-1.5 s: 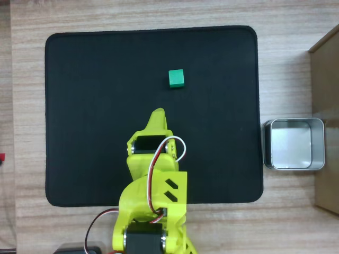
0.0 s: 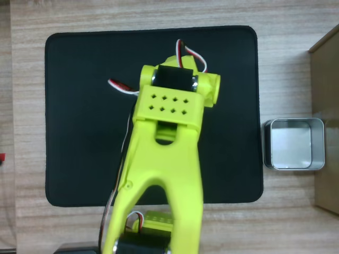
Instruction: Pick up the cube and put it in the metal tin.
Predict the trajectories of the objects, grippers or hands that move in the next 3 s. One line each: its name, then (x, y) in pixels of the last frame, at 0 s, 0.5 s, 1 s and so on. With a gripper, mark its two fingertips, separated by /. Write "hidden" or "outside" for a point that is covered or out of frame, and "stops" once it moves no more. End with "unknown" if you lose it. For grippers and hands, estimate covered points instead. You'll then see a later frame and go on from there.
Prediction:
green cube: hidden hidden hidden (215, 94) (266, 118) hidden hidden
gripper: (184, 96)/(176, 68) (180, 99)/(177, 89) (181, 88)/(179, 80) (220, 97)/(220, 88) (287, 132)/(295, 125) (310, 147)/(318, 140) (296, 138)/(309, 123)

